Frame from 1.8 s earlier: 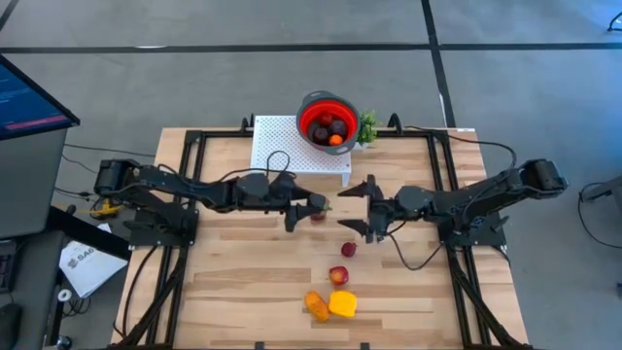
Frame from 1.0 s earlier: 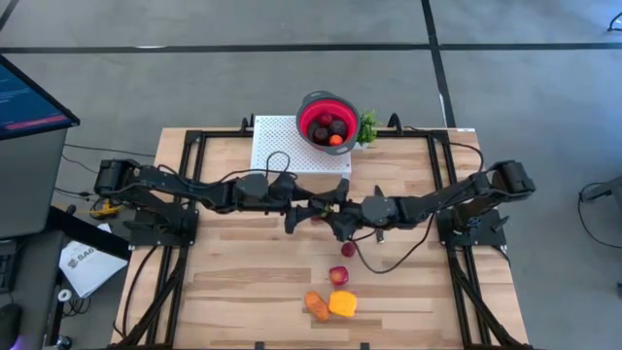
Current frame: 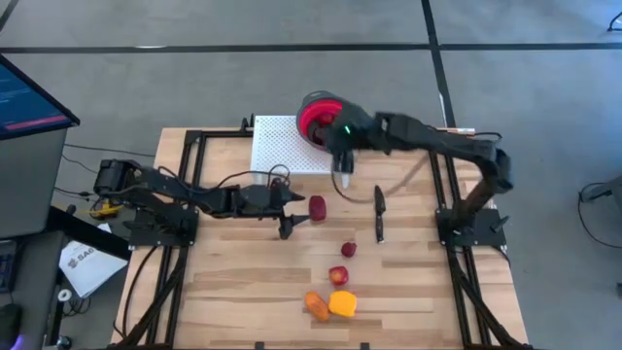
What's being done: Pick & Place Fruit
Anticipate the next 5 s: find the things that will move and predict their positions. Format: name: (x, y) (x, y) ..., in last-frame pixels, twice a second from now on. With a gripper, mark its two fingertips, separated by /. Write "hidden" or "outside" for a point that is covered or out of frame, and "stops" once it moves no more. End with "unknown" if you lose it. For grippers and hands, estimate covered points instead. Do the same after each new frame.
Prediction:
dark mangosteen with green cap: (328, 133) (328, 119) (328, 110) (333, 110) hidden (334, 111) stops
oblong dark red fruit: (317, 208) (317, 208) (317, 208) (317, 208) (317, 208) (317, 208) (317, 208) (317, 208) (316, 212) (313, 225) (310, 226)
robot's left gripper: (305, 199)/(310, 216) (300, 203)/(306, 218) (301, 202)/(306, 218) (301, 202)/(306, 218) (301, 210)/(306, 227) (304, 222)/(302, 242) (318, 211)/(312, 230) (322, 204)/(313, 223) (319, 209)/(310, 227) (319, 226)/(311, 247) (317, 215)/(308, 235)
robot's right gripper: (329, 148)/(332, 131) (329, 122)/(333, 108) (330, 120)/(335, 106) (324, 112)/(332, 93) (327, 147)/(328, 127) (329, 211)/(327, 192) (344, 224)/(344, 208) (349, 230)/(349, 215) stops

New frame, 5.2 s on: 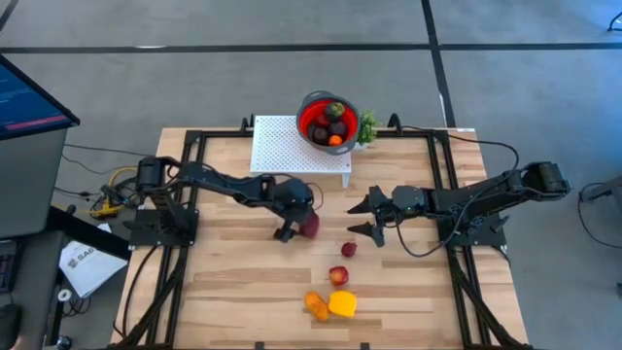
oblong dark red fruit: (309, 225) (295, 237) (302, 233) (303, 239) (303, 241) (309, 213) (318, 166) (328, 119) (323, 115) (319, 114) (318, 118)
robot's left gripper: (314, 216)/(304, 236) (305, 222)/(297, 244) (306, 227)/(291, 241) (308, 233)/(294, 247) (311, 235)/(299, 254) (311, 237)/(301, 255) (325, 220)/(323, 236) (331, 110)/(340, 126) (320, 101)/(331, 114) (315, 100)/(327, 114) (312, 93)/(325, 108)

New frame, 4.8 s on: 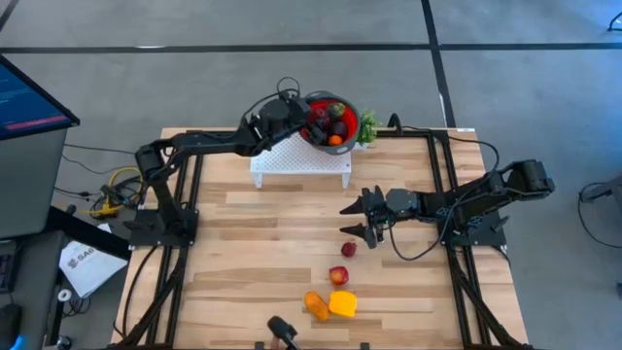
small round red fruit: (349, 250) (349, 250) (349, 250) (349, 250) (349, 250) (350, 248) (348, 228) (335, 181) (325, 137) (332, 134) (333, 135)
robot's left gripper: (314, 99)/(327, 113) (306, 104)/(317, 121) (300, 180)/(304, 196) (293, 200)/(297, 214) (293, 197)/(297, 210) stops
robot's right gripper: (339, 230)/(339, 214) (339, 224)/(339, 207) (354, 255)/(346, 239) (359, 255)/(351, 239) (353, 258)/(347, 242) (350, 256)/(345, 246) (349, 234)/(347, 226) (345, 183)/(346, 172) (333, 135)/(336, 124) (334, 132)/(338, 121) (327, 135)/(332, 123)

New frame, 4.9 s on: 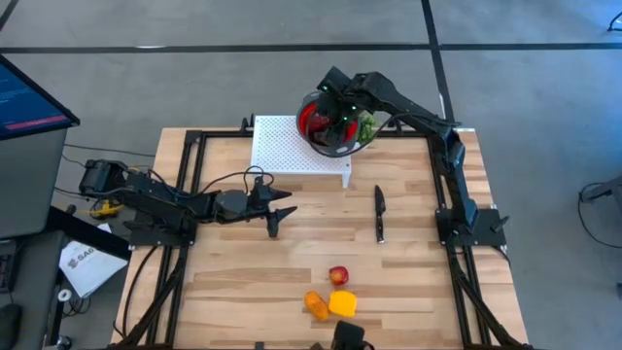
red-yellow apple: (338, 275) (338, 275) (338, 275) (338, 275) (337, 269) (336, 260) (321, 240) (315, 228) stops
robot's left gripper: (292, 194)/(297, 207) (293, 200)/(297, 212) (293, 200)/(297, 213) (293, 208)/(297, 221) (293, 206)/(297, 219) (293, 206)/(297, 220) (303, 221)/(301, 238) (317, 216)/(312, 243) (323, 216)/(317, 241) stops
robot's right gripper: (328, 135)/(333, 123) (327, 147)/(329, 135) (349, 227)/(348, 220) (341, 270)/(338, 258) (336, 283)/(331, 259) (335, 270)/(334, 257) (315, 241)/(313, 228) (318, 234)/(313, 223) stops

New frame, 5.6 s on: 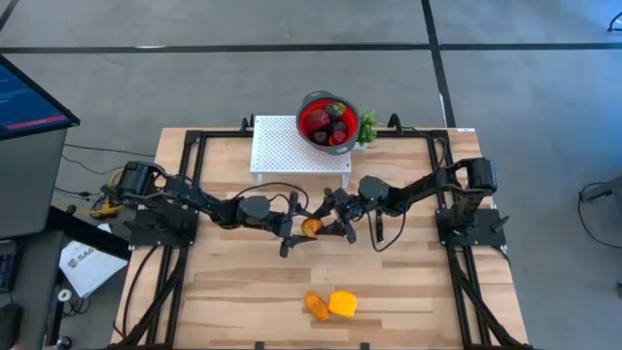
red-yellow apple: (312, 227) (310, 231) (314, 220) (326, 157) (324, 148) (323, 140) (322, 135) stops
robot's left gripper: (321, 220)/(318, 237) (320, 224)/(316, 241) (319, 212)/(320, 230) (327, 146)/(335, 163) (322, 122)/(332, 136) (317, 116)/(328, 130) (316, 117)/(328, 135) (307, 131)/(317, 151) (296, 192)/(299, 211) (290, 209)/(294, 227) (289, 220)/(292, 238)
robot's right gripper: (315, 232)/(309, 220) (327, 239)/(322, 226) (328, 236)/(330, 220) (322, 219)/(332, 204) (327, 209)/(340, 196) (324, 210)/(337, 197) (324, 213)/(336, 199) (320, 229)/(328, 212) (337, 283)/(329, 264) (360, 308)/(354, 282) (354, 327)/(355, 302)

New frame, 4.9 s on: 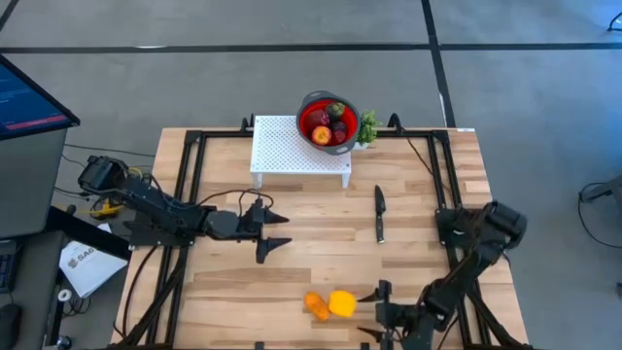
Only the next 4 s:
yellow bell pepper: (342, 303) (336, 303) (335, 301) (332, 295) (331, 289) (342, 242) (348, 179) (345, 123) (342, 118)
robot's left gripper: (290, 221)/(292, 239) (289, 216)/(292, 233) (288, 215)/(292, 232) (288, 214)/(292, 232) (288, 214)/(292, 231) (287, 209)/(293, 226) (288, 206)/(293, 224) (287, 201)/(294, 218) (287, 198)/(294, 215)
robot's right gripper: (357, 326)/(358, 301) (348, 318)/(351, 295) (342, 319)/(342, 292) (337, 306)/(335, 280) (332, 302)/(328, 282) (337, 260)/(338, 240) (355, 169)/(365, 151) (347, 123)/(357, 107) (342, 130)/(350, 113)

